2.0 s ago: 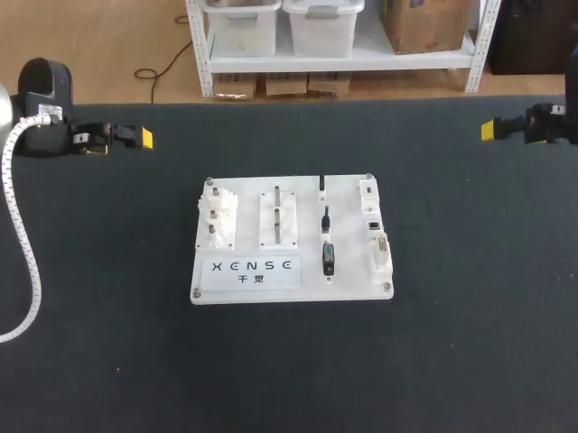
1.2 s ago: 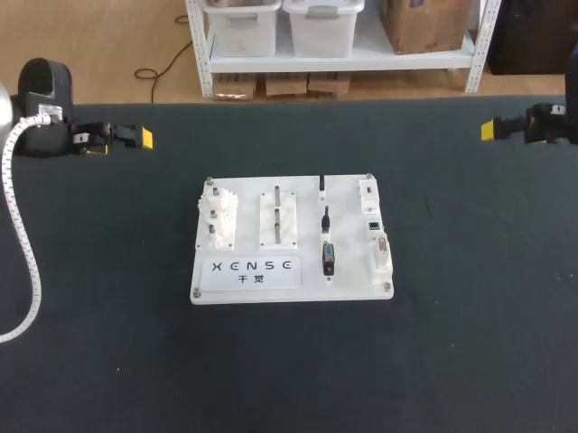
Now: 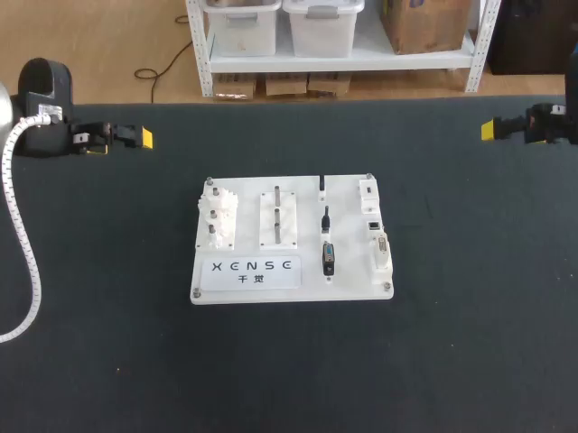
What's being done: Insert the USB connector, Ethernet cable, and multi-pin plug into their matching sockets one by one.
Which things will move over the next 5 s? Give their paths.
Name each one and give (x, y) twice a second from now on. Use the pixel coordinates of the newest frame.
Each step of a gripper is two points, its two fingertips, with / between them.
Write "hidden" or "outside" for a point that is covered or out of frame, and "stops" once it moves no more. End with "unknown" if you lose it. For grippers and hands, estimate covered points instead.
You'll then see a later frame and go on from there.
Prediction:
robot's right gripper: (485, 135)/(525, 138) (467, 125)/(507, 123) (382, 128)/(428, 123) (337, 157)/(387, 150) (315, 185)/(366, 177) (297, 179)/(348, 173) (296, 176)/(346, 172) (302, 175)/(353, 177) (295, 173)/(346, 174) (296, 177)/(345, 177) (309, 181)/(334, 181)

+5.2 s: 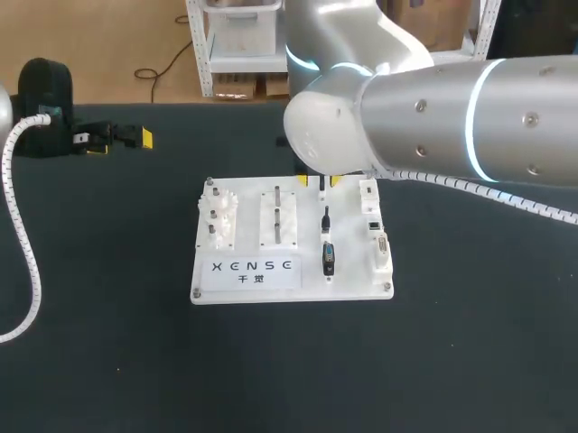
small black USB connector: (322, 184) (321, 183) (320, 178) (334, 168) (364, 170) (372, 177) (372, 180) stops
robot's right gripper: (310, 184)/(333, 184) (317, 185)/(326, 185) (319, 179)/(324, 179) (332, 167)/(337, 167) (364, 170)/(369, 170) (371, 178)/(376, 178) (373, 183)/(378, 183) stops

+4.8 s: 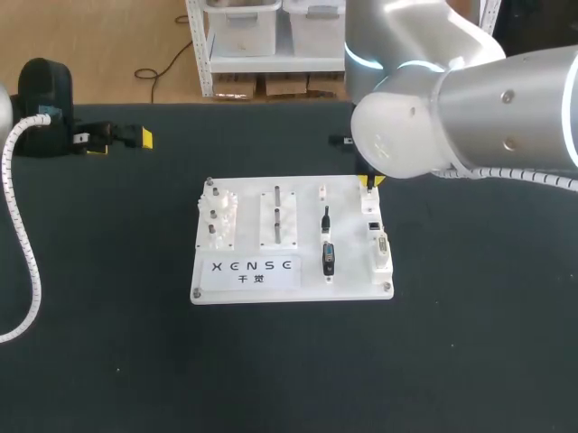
black Ethernet plug: (325, 220) (325, 220) (325, 220) (325, 220) (325, 220) (325, 220) (325, 220) (325, 220) (325, 216) (332, 206) (355, 203)
robot's right gripper: (370, 183)/(375, 184) (372, 188)/(377, 188) (361, 178)/(382, 179) (327, 171)/(381, 173) (310, 205)/(365, 204) (303, 227)/(355, 226) (310, 226)/(339, 225) (317, 227)/(335, 226) (322, 225)/(331, 224) (324, 213)/(333, 213) (357, 200)/(365, 200)

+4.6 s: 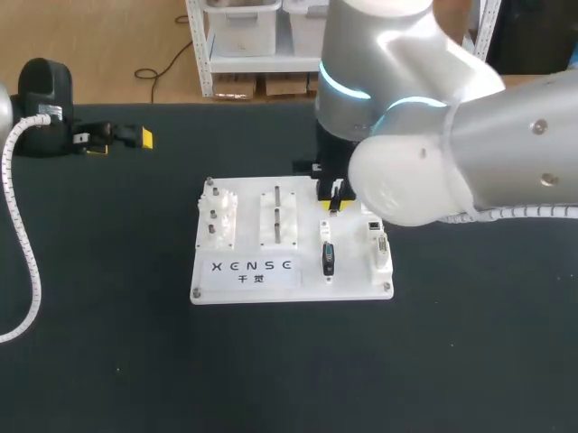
black Ethernet plug: (335, 202) (362, 203) (378, 206) (378, 212) (377, 213) (376, 212) (376, 212) (376, 215) stops
robot's right gripper: (330, 208)/(338, 208) (364, 201)/(373, 201) (377, 213)/(385, 213) (377, 219)/(385, 219) (374, 218)/(382, 218) (373, 216)/(381, 216) (373, 216)/(381, 216) (373, 219)/(381, 219) (376, 222)/(384, 222) (376, 223)/(384, 223) (361, 213)/(391, 213)

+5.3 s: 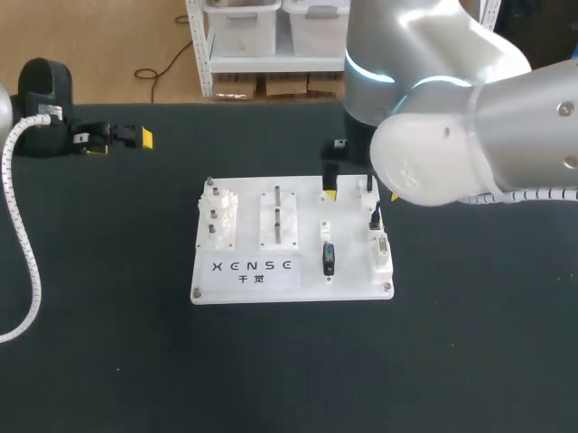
black and blue multi-pin plug: (329, 259) (329, 259) (329, 259) (329, 259) (329, 259) (329, 259) (329, 259) (329, 259) (329, 259) (332, 257) (345, 245)
robot's right gripper: (339, 199)/(392, 198) (320, 201)/(376, 199) (322, 203)/(378, 201) (315, 217)/(372, 213) (312, 245)/(368, 238) (311, 260)/(367, 253) (315, 262)/(358, 254) (323, 260)/(347, 256) (326, 262)/(343, 260) (327, 261)/(337, 260) (330, 254)/(340, 253)

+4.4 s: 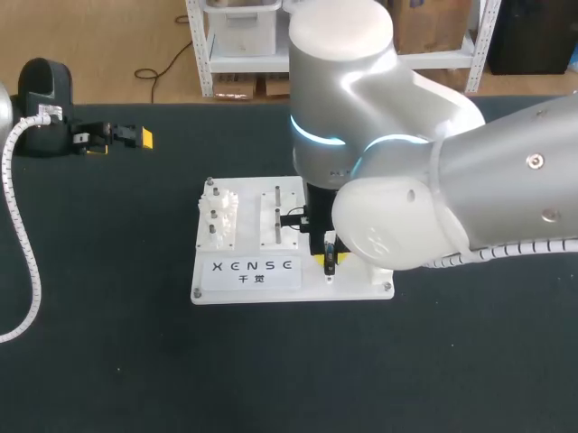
black and blue multi-pin plug: (330, 259) (342, 247) (355, 235) (369, 226) (385, 231) (389, 238) stops
robot's right gripper: (328, 262)/(338, 261) (328, 255)/(339, 254) (341, 241)/(352, 240) (366, 228)/(377, 228) (383, 232)/(393, 231) (386, 241)/(397, 240) stops

